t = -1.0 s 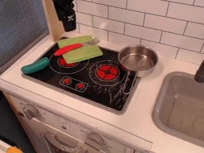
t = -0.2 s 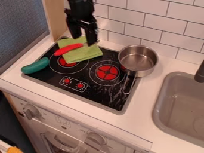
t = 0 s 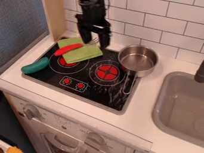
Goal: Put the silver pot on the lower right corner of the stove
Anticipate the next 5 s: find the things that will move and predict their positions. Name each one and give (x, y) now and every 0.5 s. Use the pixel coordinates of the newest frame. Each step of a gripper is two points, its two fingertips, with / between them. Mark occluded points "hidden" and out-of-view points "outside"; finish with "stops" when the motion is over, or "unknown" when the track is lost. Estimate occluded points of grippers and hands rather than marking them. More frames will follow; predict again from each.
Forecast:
silver pot: (138, 62) (138, 62) (138, 62) (138, 63) (139, 63) (138, 62) (133, 54) (117, 60) (104, 81) (106, 91) (107, 93)
black robot gripper: (87, 43)/(104, 48) (103, 48)/(123, 52) (109, 52)/(129, 57) (115, 58)/(128, 61) (119, 63)/(124, 64) (119, 62)/(122, 62) (114, 55)/(117, 55) (97, 62)/(101, 62) (84, 82)/(87, 81) (86, 90)/(91, 90) (86, 87)/(97, 92)

